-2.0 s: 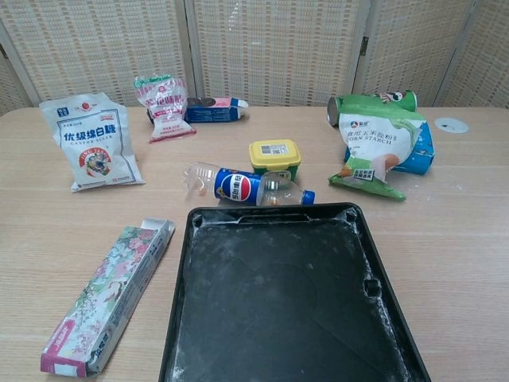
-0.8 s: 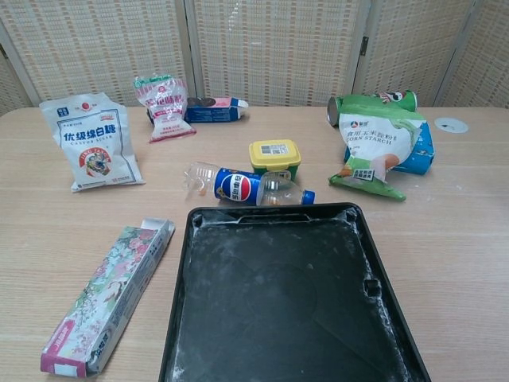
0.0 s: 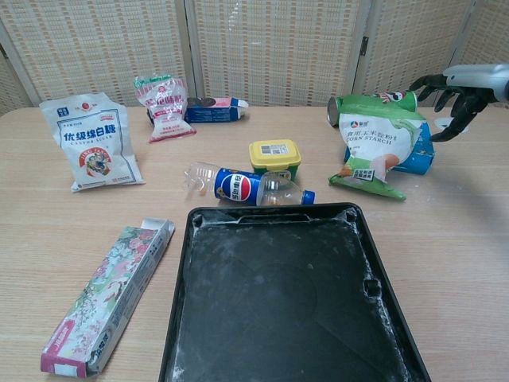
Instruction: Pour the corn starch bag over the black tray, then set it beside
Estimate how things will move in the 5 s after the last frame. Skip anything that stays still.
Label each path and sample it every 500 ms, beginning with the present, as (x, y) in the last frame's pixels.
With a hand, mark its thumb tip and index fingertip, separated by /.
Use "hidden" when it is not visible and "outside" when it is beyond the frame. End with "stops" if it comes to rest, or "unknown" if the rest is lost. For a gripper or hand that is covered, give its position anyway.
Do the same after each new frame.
green and white corn starch bag: (376, 146) (376, 146) (371, 148) (370, 152) (374, 157) (383, 155) (422, 156) (448, 182) (423, 192) (409, 201) (400, 213)
five-fingered robot hand: (432, 139)/(410, 90) (415, 141)/(399, 96) (399, 143)/(386, 107) (393, 132)/(381, 106) (384, 141)/(378, 110) (393, 140)/(389, 111) (434, 139)/(435, 108) (464, 166)/(467, 133) (444, 176)/(426, 130) (439, 183)/(408, 121) (450, 183)/(408, 114)

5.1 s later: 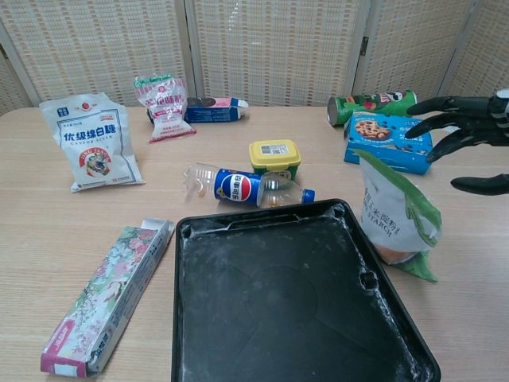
green and white corn starch bag: (398, 216) (398, 216) (398, 216) (399, 217) (401, 216) (398, 192) (376, 176) (325, 193) (301, 189) (304, 186) (299, 189)
five-fingered robot hand: (453, 183)/(408, 112) (494, 213)/(433, 139) (458, 244)/(402, 180) (424, 257)/(401, 191) (412, 255)/(399, 191) (407, 231)/(395, 165) (401, 188)/(363, 141) (356, 178)/(316, 150) (338, 170)/(305, 146) (340, 166)/(306, 143) (333, 173)/(301, 149)

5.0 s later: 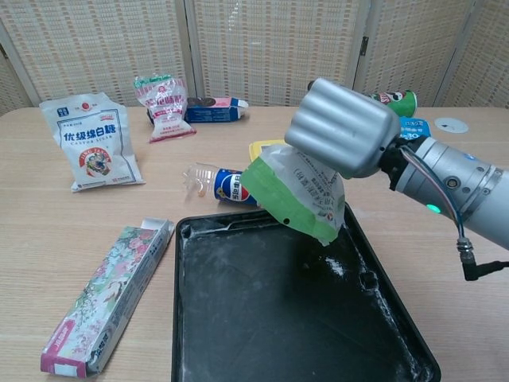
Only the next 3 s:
green and white corn starch bag: (299, 189) (320, 176) (360, 182) (407, 205) (402, 222) (391, 226) (390, 227)
five-fingered robot hand: (333, 173)/(301, 149) (348, 179)/(325, 139) (379, 202)/(364, 151) (418, 230)/(407, 181) (416, 248)/(396, 193) (451, 233)/(410, 178) outside

